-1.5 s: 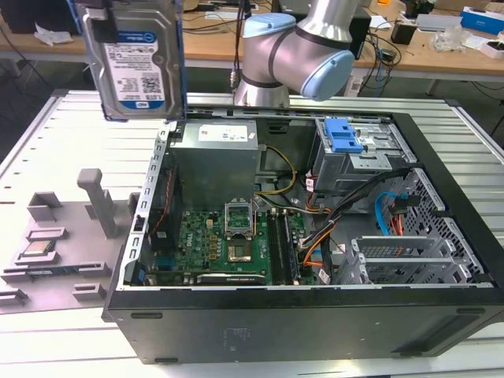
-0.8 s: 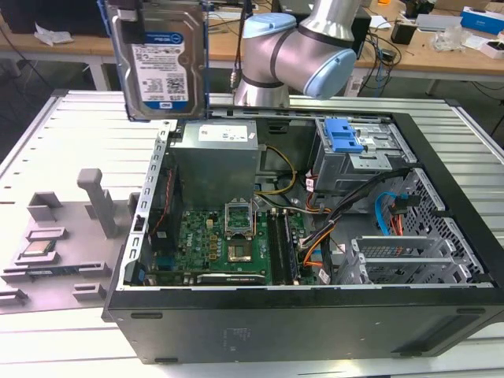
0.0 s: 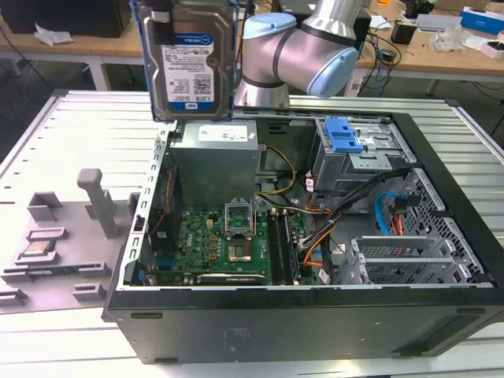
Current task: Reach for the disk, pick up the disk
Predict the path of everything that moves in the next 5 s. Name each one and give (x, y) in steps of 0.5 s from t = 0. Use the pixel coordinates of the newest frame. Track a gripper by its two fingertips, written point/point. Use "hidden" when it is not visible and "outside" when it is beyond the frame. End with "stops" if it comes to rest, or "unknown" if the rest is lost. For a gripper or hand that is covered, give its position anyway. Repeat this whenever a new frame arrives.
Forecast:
hard disk in blue caddy: (189, 60) (208, 61) (228, 61) (247, 62) (268, 63) (290, 64) (311, 65) (332, 66) (352, 66) (370, 67) (389, 68)
gripper: (169, 38)/(168, 48) (192, 39)/(192, 48) (208, 39)/(209, 48) (228, 40)/(229, 49) (248, 40)/(251, 49) (272, 41)/(276, 50) (296, 42)/(301, 51) (317, 42)/(323, 51) (338, 43)/(345, 52) (357, 44)/(365, 52) (373, 44)/(382, 53)

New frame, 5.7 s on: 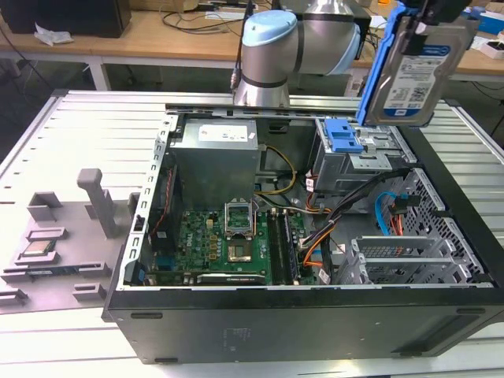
hard disk in blue caddy: (414, 68) (426, 69) (426, 69) (426, 69) (424, 67) (425, 67) (426, 69) (429, 73) (432, 77) (435, 81) (439, 86)
gripper: (398, 45)/(408, 54) (415, 46)/(425, 54) (415, 46)/(425, 54) (414, 45)/(423, 54) (412, 43)/(420, 52) (413, 43)/(419, 52) (414, 44)/(420, 53) (418, 49)/(425, 58) (421, 52)/(428, 62) (424, 56)/(432, 67) (428, 60)/(436, 71)

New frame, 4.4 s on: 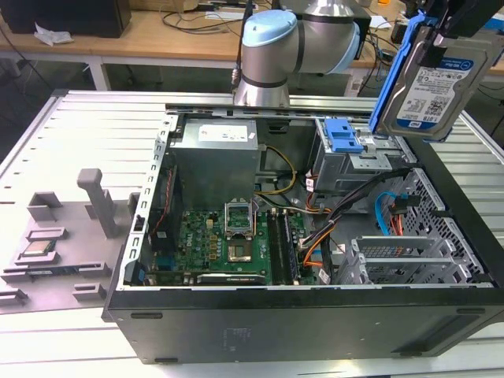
hard disk in blue caddy: (435, 80) (438, 85) (441, 90) (444, 94) (447, 98) (450, 102) (453, 107) (457, 112) (461, 118) (465, 124) (469, 129)
gripper: (424, 55)/(431, 66) (428, 60)/(435, 70) (431, 64)/(439, 75) (434, 67)/(443, 79) (438, 72)/(447, 84) (441, 75)/(450, 87) (444, 78)/(453, 91) (448, 83)/(458, 96) (453, 89)/(463, 102) (457, 93)/(467, 107) (461, 98)/(472, 113)

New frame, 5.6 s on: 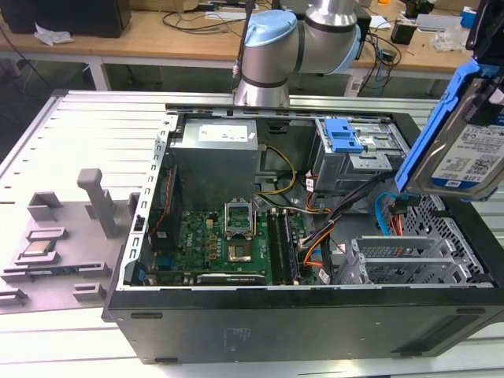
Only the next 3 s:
hard disk in blue caddy: (475, 138) (484, 151) (484, 162) (480, 171) (467, 179) (454, 188) (446, 193)
gripper: (469, 107)/(481, 123) (479, 118)/(492, 135) (481, 128)/(495, 147) (475, 139)/(489, 159) (468, 150)/(482, 170) (453, 160)/(466, 182) (436, 169)/(448, 190)

